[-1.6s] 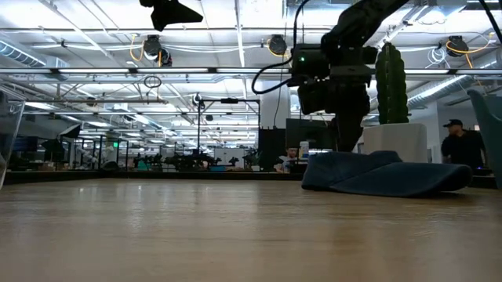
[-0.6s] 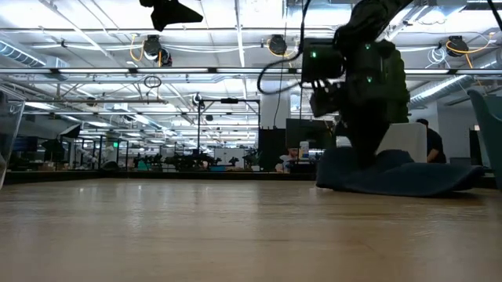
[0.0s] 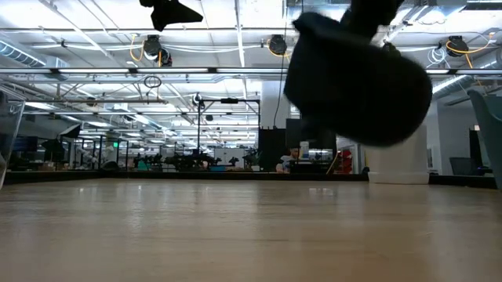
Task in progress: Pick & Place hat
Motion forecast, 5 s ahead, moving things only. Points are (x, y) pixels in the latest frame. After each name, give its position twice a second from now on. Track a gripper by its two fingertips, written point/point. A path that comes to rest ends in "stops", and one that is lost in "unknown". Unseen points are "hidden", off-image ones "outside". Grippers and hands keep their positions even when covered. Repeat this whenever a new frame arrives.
dark blue cap: (358, 82) hidden hidden hidden hidden (494, 67) hidden hidden hidden hidden hidden
robot's right gripper: (340, 40)/(340, 40) outside outside outside outside outside outside outside outside outside outside

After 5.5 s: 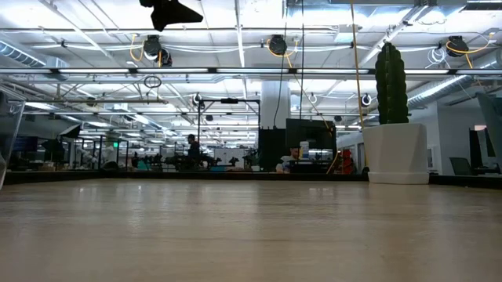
gray-blue plastic basket: (497, 132) (498, 132) (498, 132) (498, 132) (498, 132) (497, 135) (497, 136) (494, 141) (492, 145) stops
robot's right gripper: outside outside outside outside outside outside outside outside outside (416, 39)/(416, 39) (380, 54)/(380, 54)

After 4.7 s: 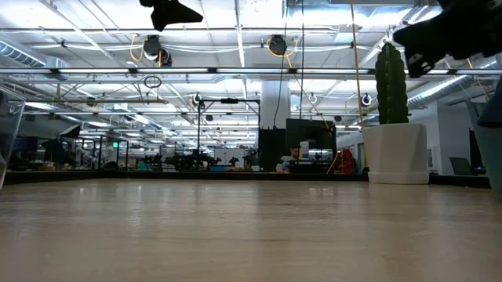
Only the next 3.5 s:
robot's left gripper: (203, 18)/outside (203, 18)/outside (204, 15)/outside (170, 65)/(170, 48) (142, 87)/(131, 73) (136, 79)/(124, 68) stops
robot's right gripper: (395, 29)/(395, 29) (382, 64)/(382, 64) (387, 74)/(387, 74) (389, 87)/(389, 87) stops

